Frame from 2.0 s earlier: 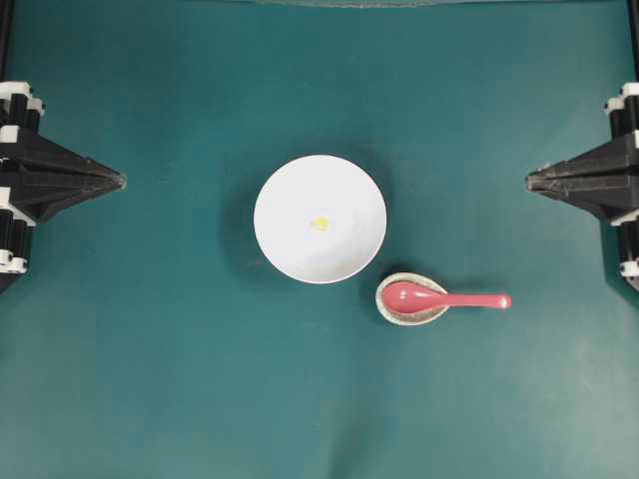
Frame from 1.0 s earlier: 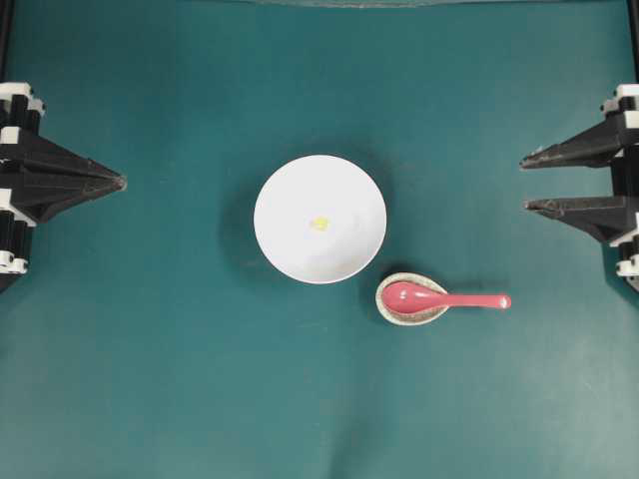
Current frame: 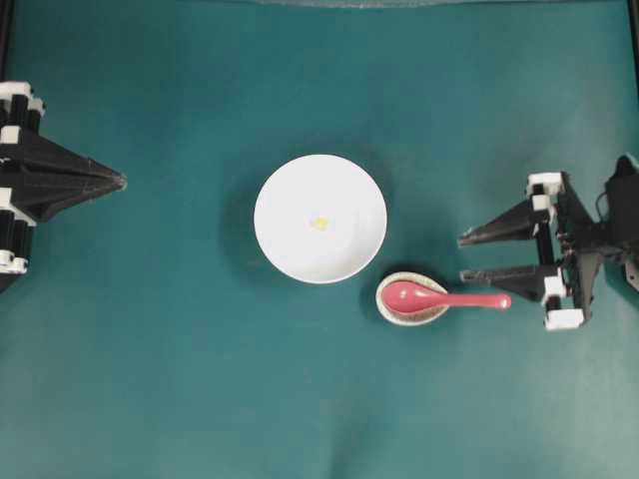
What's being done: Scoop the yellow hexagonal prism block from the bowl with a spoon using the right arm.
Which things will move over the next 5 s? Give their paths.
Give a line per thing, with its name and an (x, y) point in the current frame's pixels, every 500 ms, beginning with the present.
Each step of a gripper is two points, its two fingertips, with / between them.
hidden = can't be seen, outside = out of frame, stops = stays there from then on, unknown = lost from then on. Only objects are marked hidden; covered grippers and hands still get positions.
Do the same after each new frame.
red ceramic spoon: (440, 298) (440, 298) (440, 298) (440, 298) (440, 298) (440, 298) (440, 299) (439, 301) (439, 305) (423, 271) (398, 238)
left gripper: (126, 178)/(126, 185) (127, 178)/(127, 185) (127, 179)/(127, 186) (128, 180)/(128, 187) (128, 180)/(128, 187) (128, 180)/(128, 187) (128, 179)/(128, 186) (128, 178)/(128, 185) (130, 177)/(130, 184) (128, 168)/(128, 175) (131, 163)/(131, 169)
right gripper: (458, 241)/(461, 276) (454, 257)/(457, 291) (450, 274)/(452, 306) (447, 287)/(449, 317) (450, 285)/(452, 315) (451, 284)/(452, 315) (450, 286)/(452, 314) (450, 292)/(452, 310) (452, 293)/(454, 312) (442, 260)/(443, 280) (420, 219)/(419, 240)

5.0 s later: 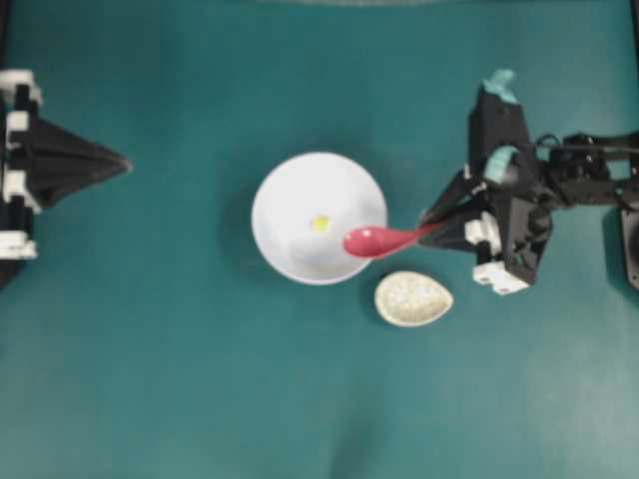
red ceramic spoon: (398, 238) (379, 221) (370, 216) (367, 219) (357, 222) (337, 219) (324, 215) (315, 210) (309, 193) (304, 176) (314, 169)
yellow hexagonal block: (319, 224) (319, 224) (320, 224) (321, 224) (316, 222) (295, 216) (282, 211) (275, 206) (270, 190) (266, 175) (275, 168)
right gripper: (420, 220)/(419, 241) (402, 203)/(400, 222) (386, 201)/(384, 219) (383, 204)/(381, 222) (372, 206)/(369, 224) (352, 204)/(350, 222) (339, 201)/(336, 218) (331, 196)/(328, 213) (328, 180)/(325, 199) (325, 165)/(322, 184) (335, 160)/(333, 180)

